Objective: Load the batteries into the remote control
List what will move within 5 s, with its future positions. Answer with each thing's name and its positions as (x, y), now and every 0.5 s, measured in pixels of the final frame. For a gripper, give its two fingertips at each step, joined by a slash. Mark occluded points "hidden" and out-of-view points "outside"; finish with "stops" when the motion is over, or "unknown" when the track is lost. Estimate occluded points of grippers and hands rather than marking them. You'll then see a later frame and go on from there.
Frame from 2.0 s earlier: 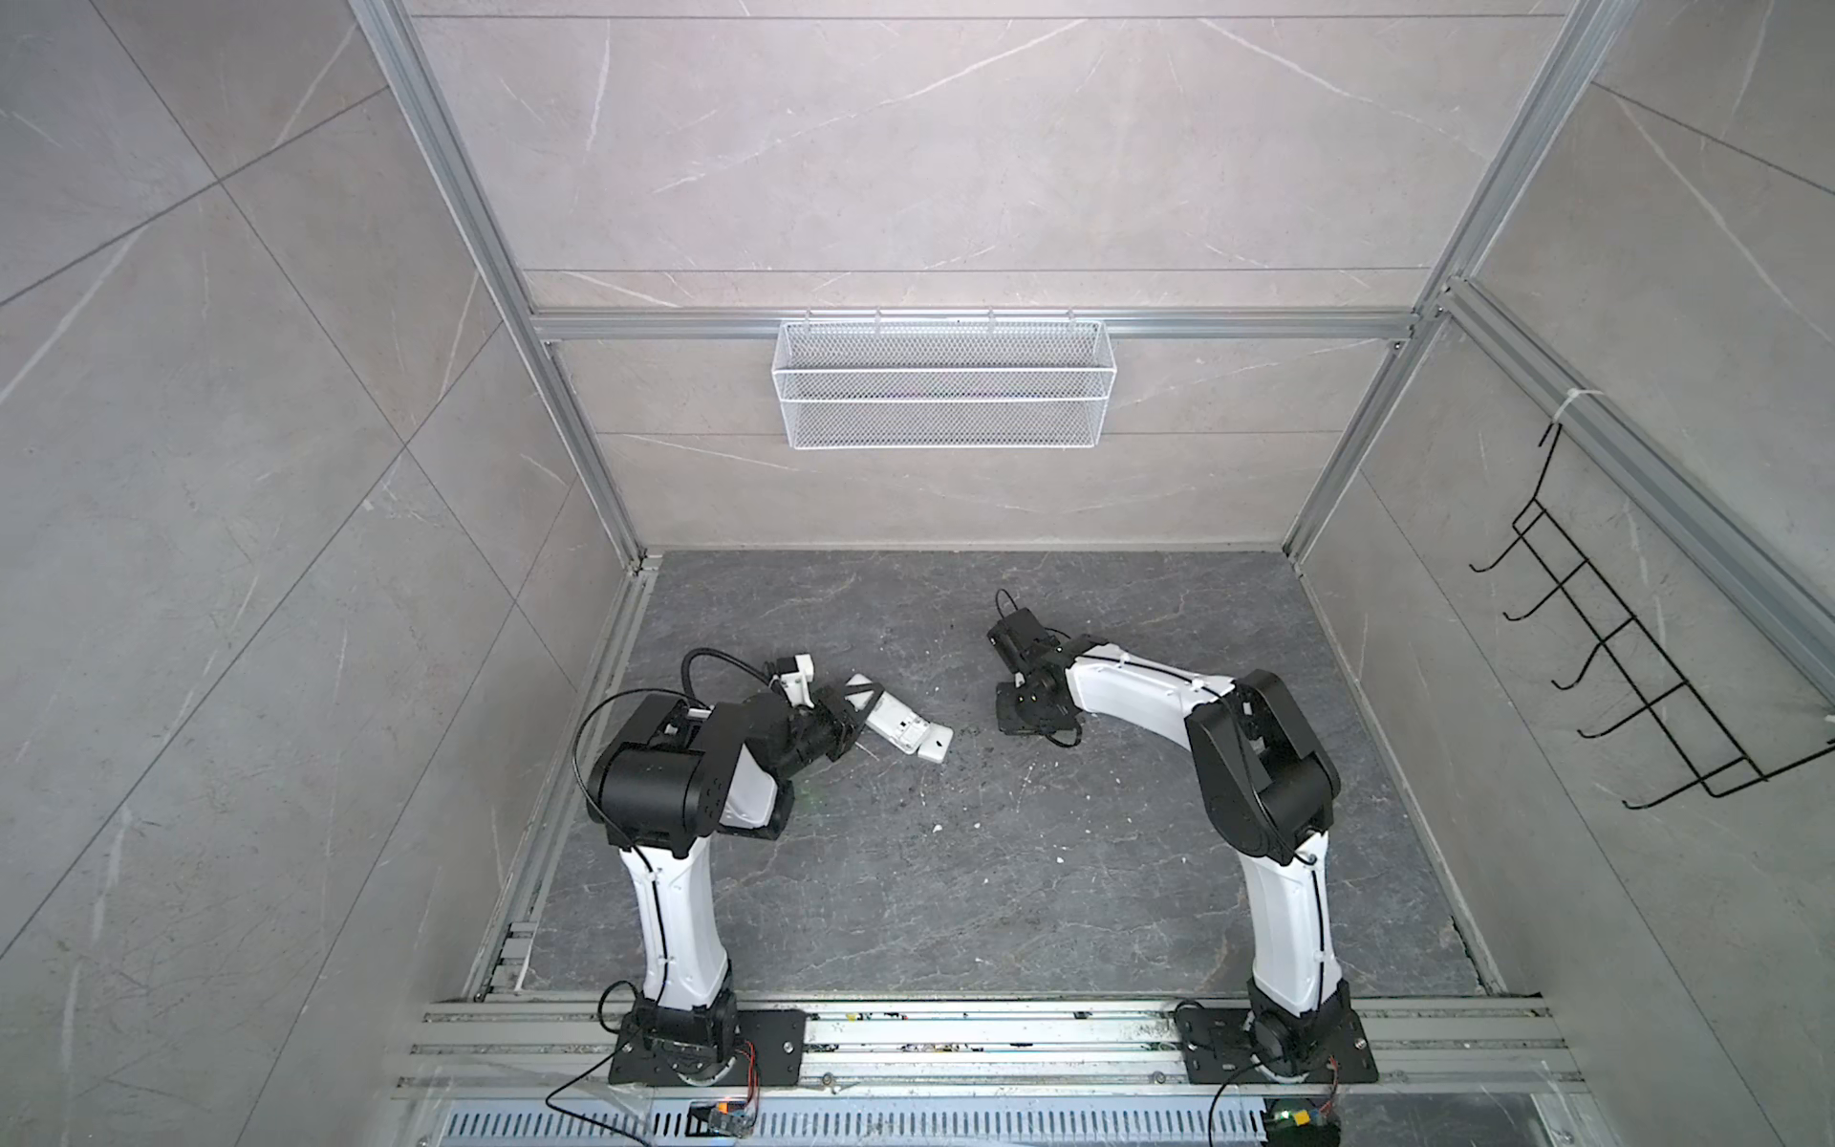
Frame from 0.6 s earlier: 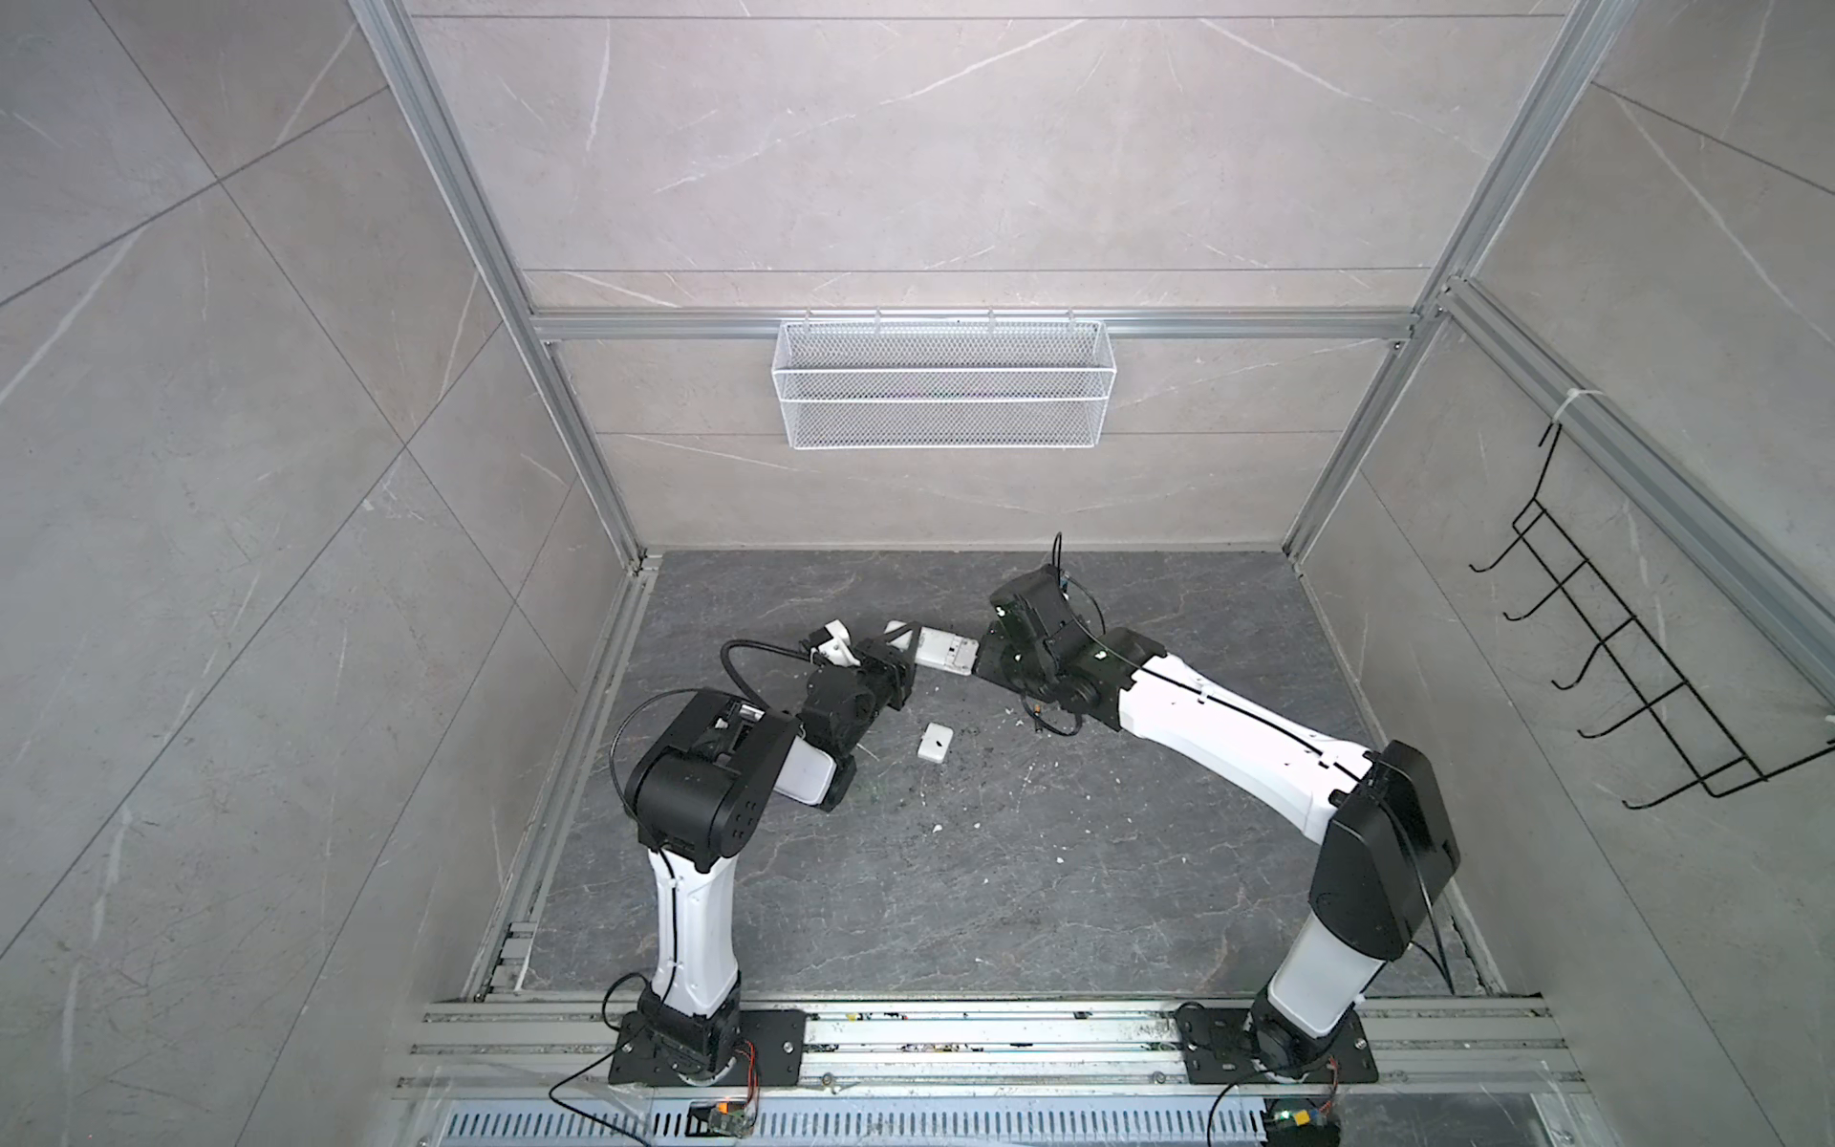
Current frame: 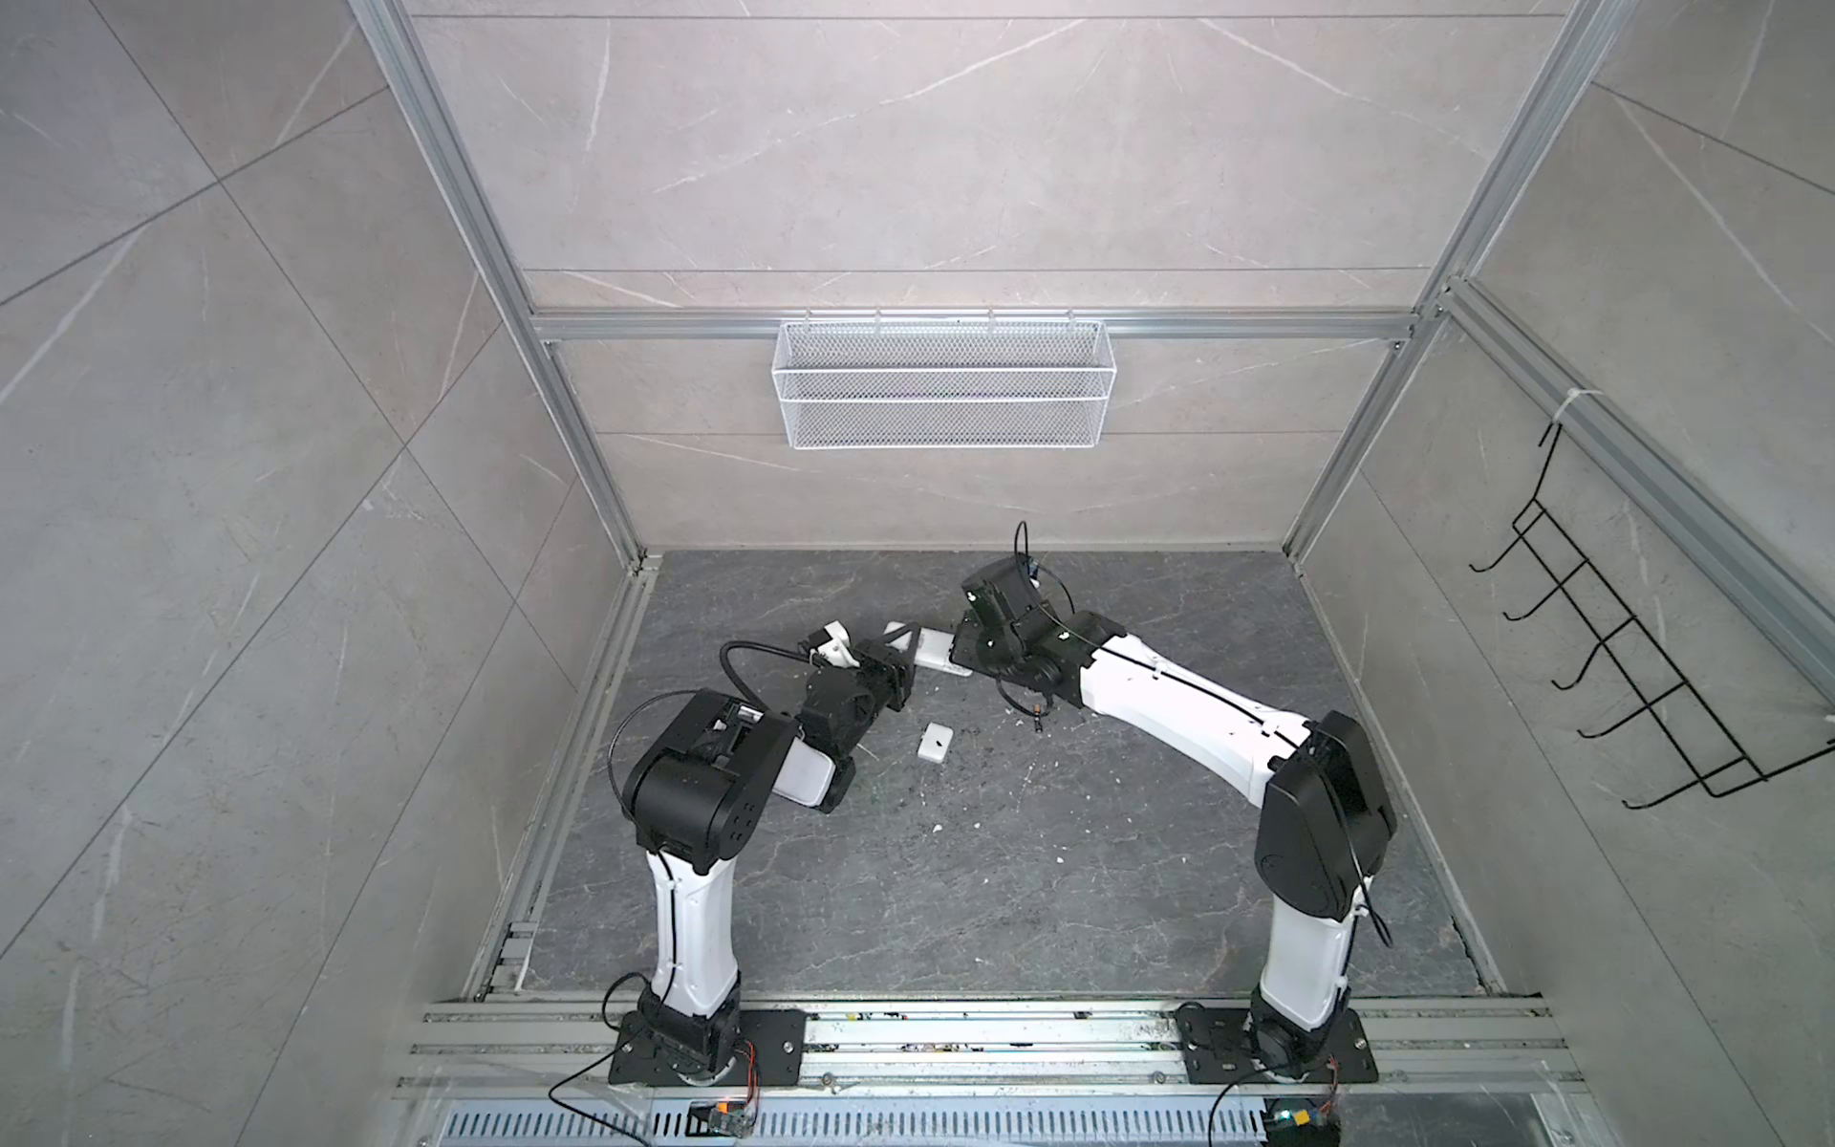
robot's right gripper: (968, 641)/(972, 643) (964, 642)/(968, 643) (964, 646)/(968, 647) (959, 643)/(974, 648) (959, 616)/(1003, 639) (989, 626)/(999, 674) (981, 615)/(968, 665) (967, 629)/(949, 674) (961, 631)/(942, 673) stops

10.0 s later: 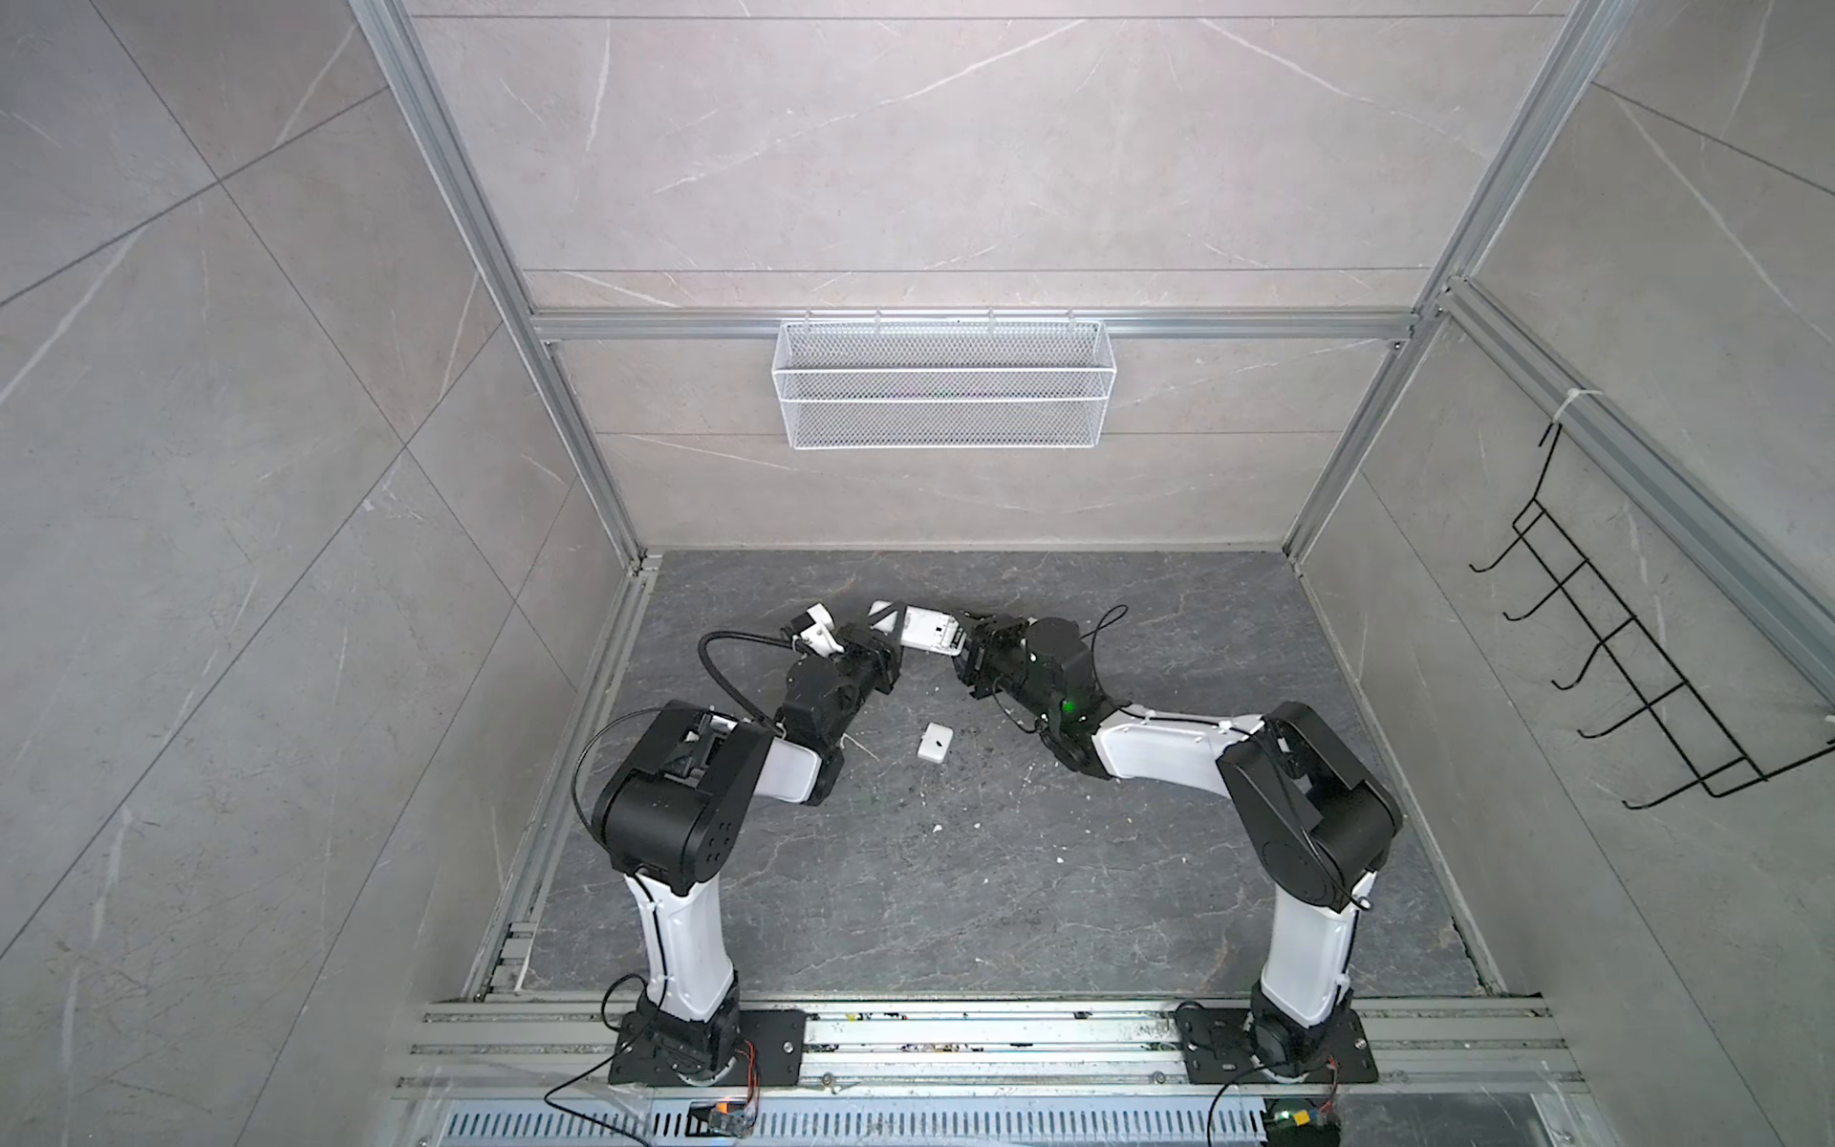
white remote control: (915, 628) (917, 628) (917, 622) (914, 619) (912, 617) (912, 617) (905, 619) (905, 617) (908, 619) (903, 642) (894, 679)
small dark battery: (952, 631) (952, 631) (952, 625) (951, 622) (950, 620) (947, 618) (942, 616) (938, 615) (940, 616) (934, 644) (923, 689)
robot's left gripper: (906, 612)/(905, 605) (906, 612)/(905, 605) (905, 606)/(904, 600) (901, 603)/(901, 597) (900, 601)/(900, 595) (897, 600)/(897, 593) (889, 602)/(888, 595) (891, 603)/(889, 596) (895, 606)/(893, 599) (894, 607)/(892, 600) (853, 662)/(854, 655)
robot's right gripper: (952, 609)/(946, 634) (958, 590)/(947, 638) (965, 594)/(946, 637) (961, 599)/(944, 632) (958, 603)/(945, 629) (956, 608)/(946, 627) (971, 593)/(965, 635) (940, 595)/(942, 622) (941, 608)/(943, 622) (940, 609)/(945, 630) (1001, 640)/(1034, 654)

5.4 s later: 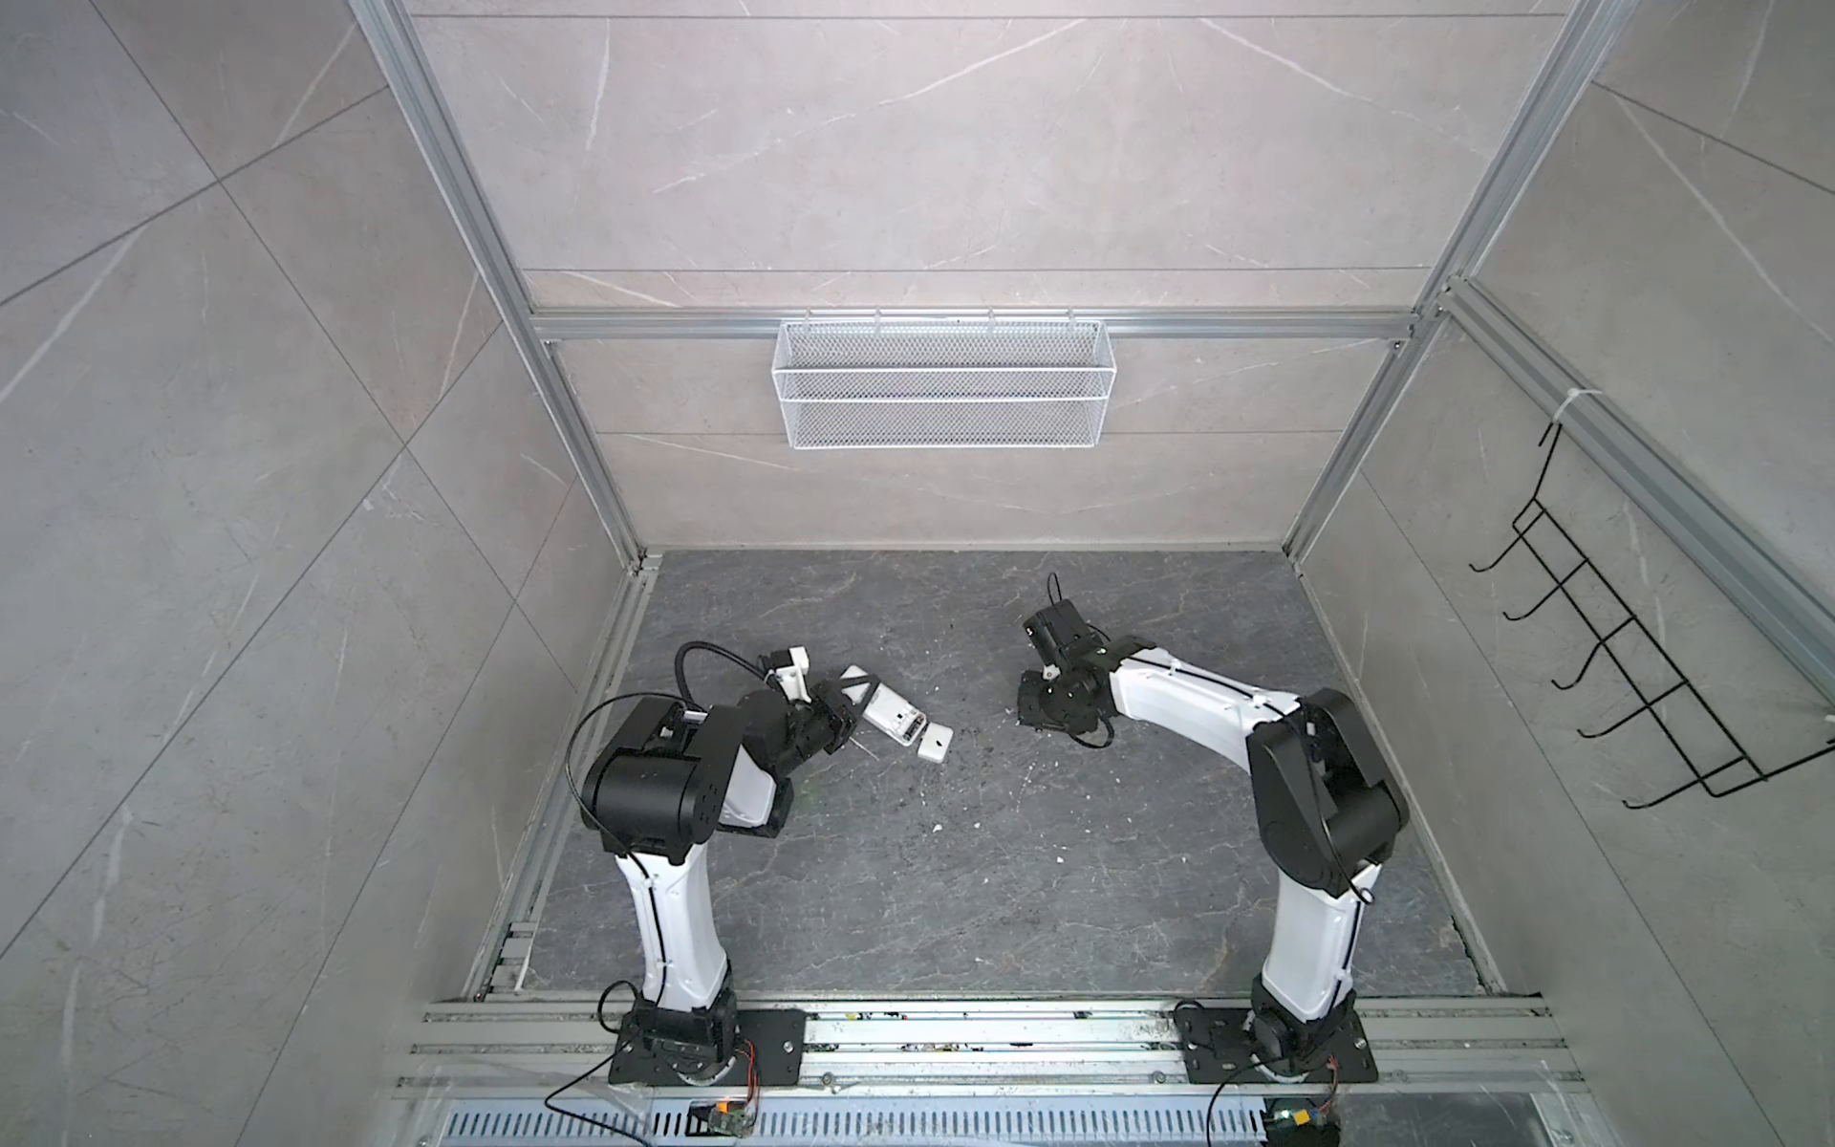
robot's right gripper: (1022, 712)/(1049, 717) (1028, 713)/(1048, 716) (1041, 711)/(1050, 713) (1046, 707)/(1050, 710) (1046, 699)/(1062, 736) (1054, 701)/(1100, 714) (1061, 758)/(1081, 755) (1063, 765)/(1080, 757) (1068, 769)/(1092, 752) (1063, 760)/(1086, 741) (1050, 742)/(1074, 723)

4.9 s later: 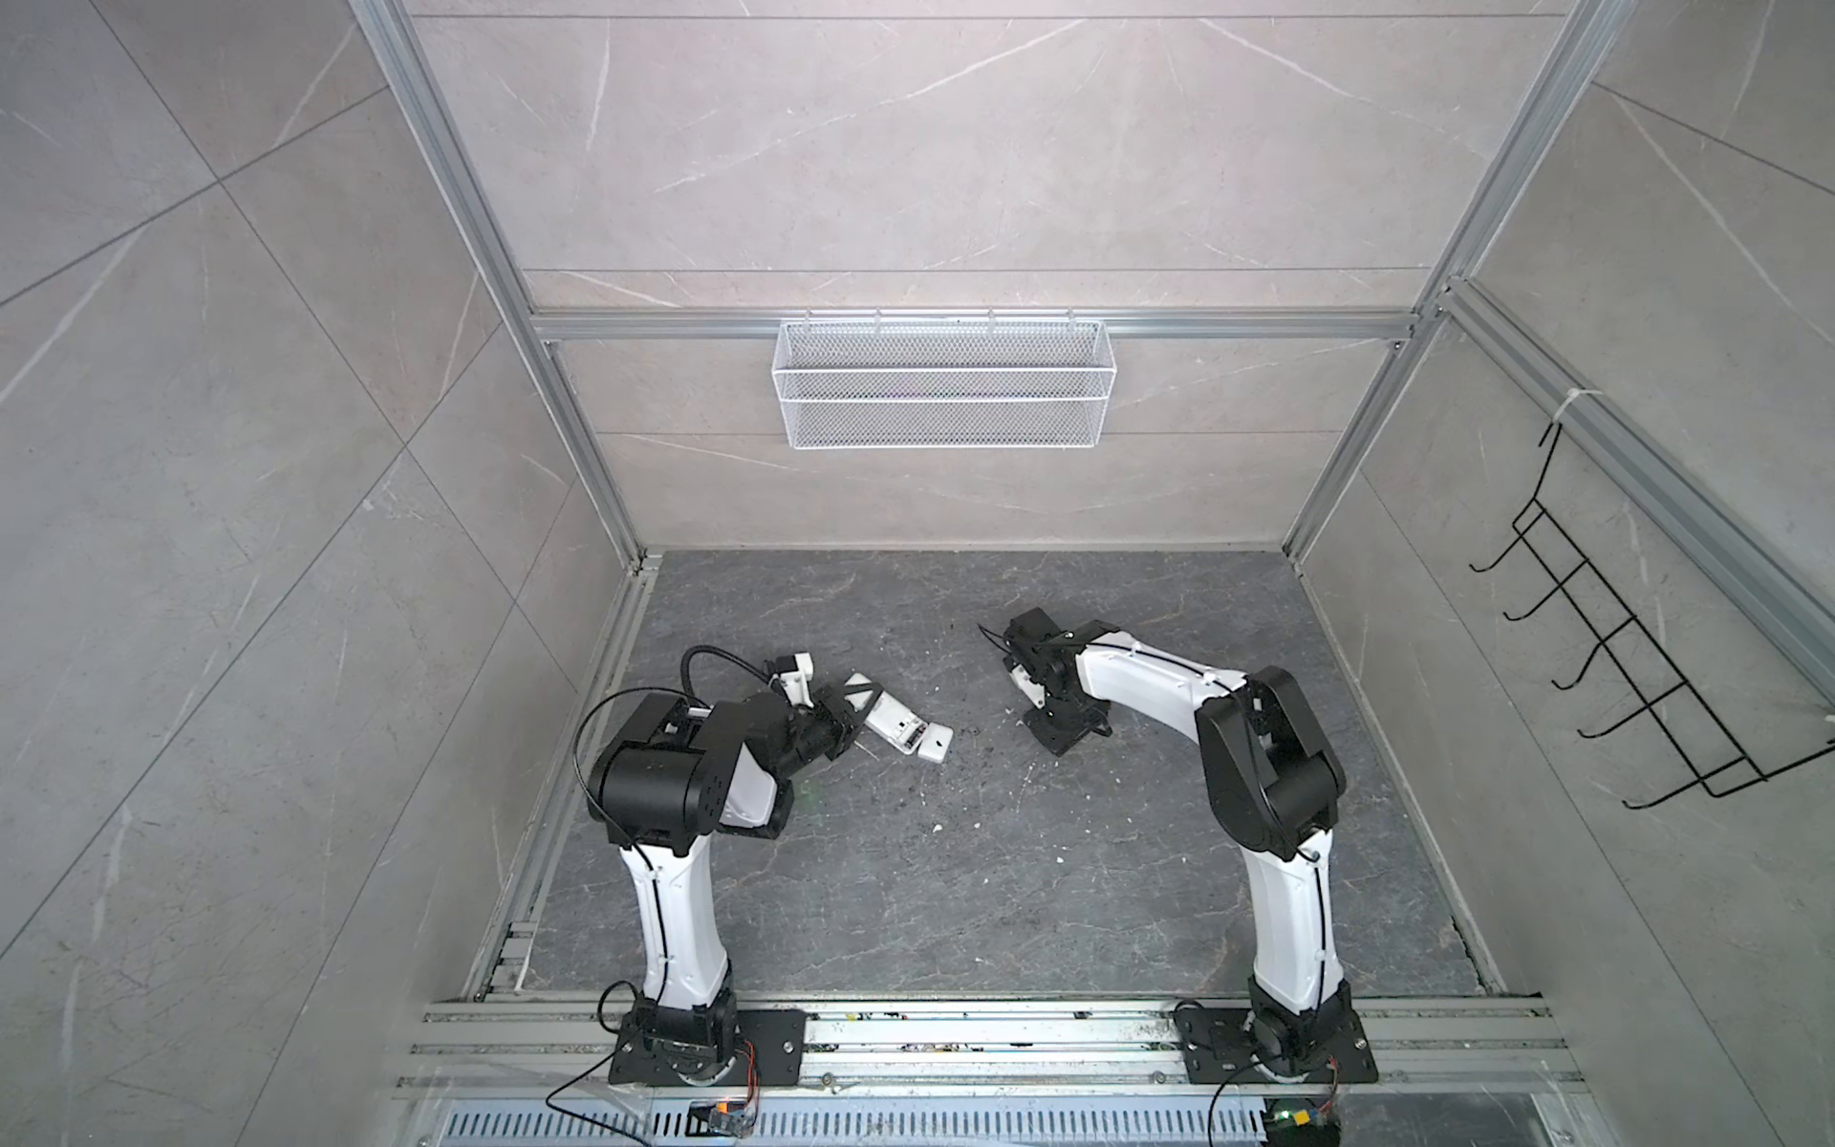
robot's right gripper: (1055, 746)/(1078, 727) (1037, 738)/(1064, 717) (1020, 683)/(1050, 679) (991, 652)/(1021, 655) (1002, 662)/(1033, 665) (1013, 689)/(1044, 690) (1010, 710)/(1043, 706) (994, 741)/(1025, 729) (1007, 796)/(1038, 775) (1004, 787)/(1033, 765) (1015, 774)/(1022, 770)

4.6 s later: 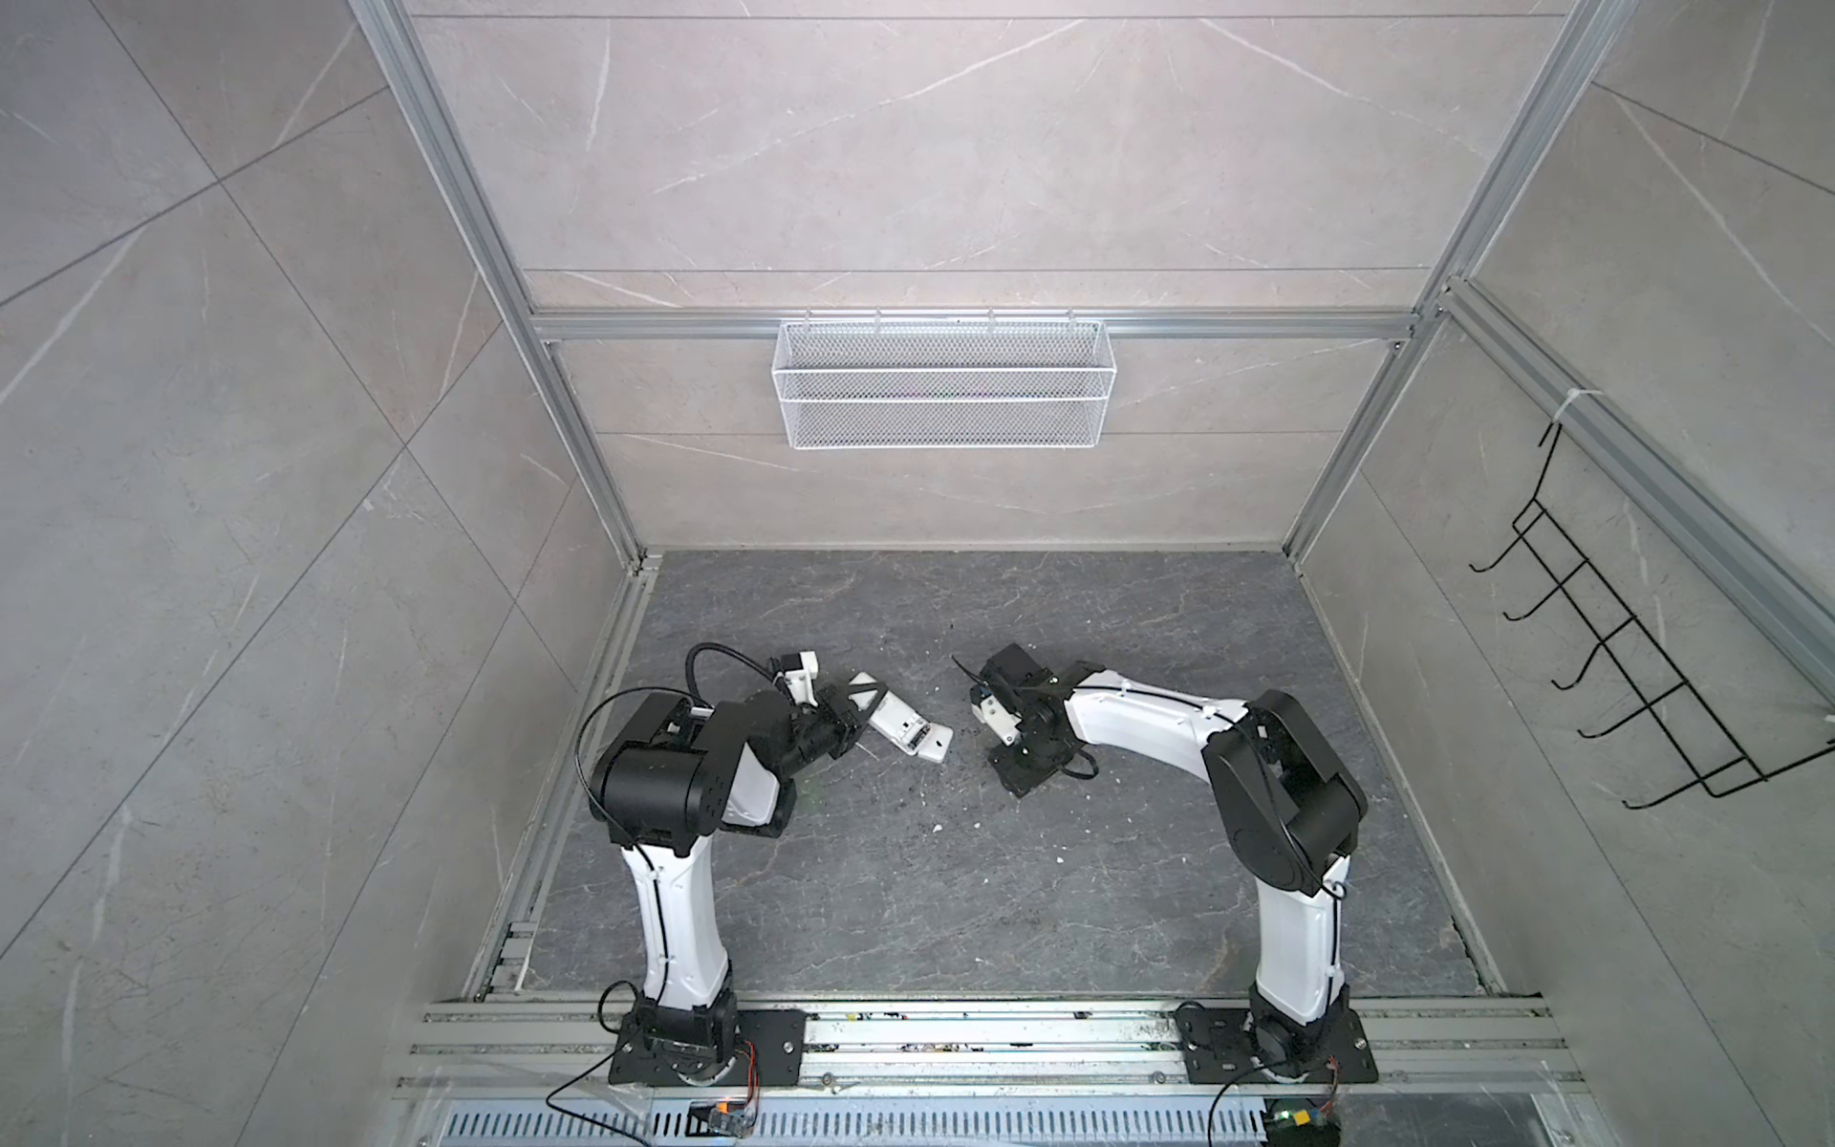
white remote control: (889, 714) (889, 714) (889, 714) (889, 714) (897, 708) (926, 700) (948, 688) stops
small dark battery: (917, 731) (917, 731) (917, 731) (917, 731) (926, 725) (955, 717) (977, 709) (985, 705) (986, 705) (986, 705) hidden
small dark battery: hidden hidden hidden hidden hidden (1024, 746) (1017, 730) (1000, 709) (987, 701) stops
robot's left gripper: (883, 695)/(885, 689) (883, 695)/(885, 689) (883, 695)/(885, 689) (884, 695)/(886, 689) (889, 689)/(892, 683) (930, 682)/(932, 676) (947, 660)/(949, 655) (958, 664)/(960, 659) stops
robot's right gripper: (1006, 786)/(1031, 767) (1018, 772)/(1024, 768) (1029, 773)/(1042, 771) (1031, 771)/(1038, 771) (1026, 767)/(1032, 769) (1022, 763)/(1028, 766) (1018, 731)/(1023, 735) (995, 708)/(999, 712) (980, 697)/(985, 701) stops

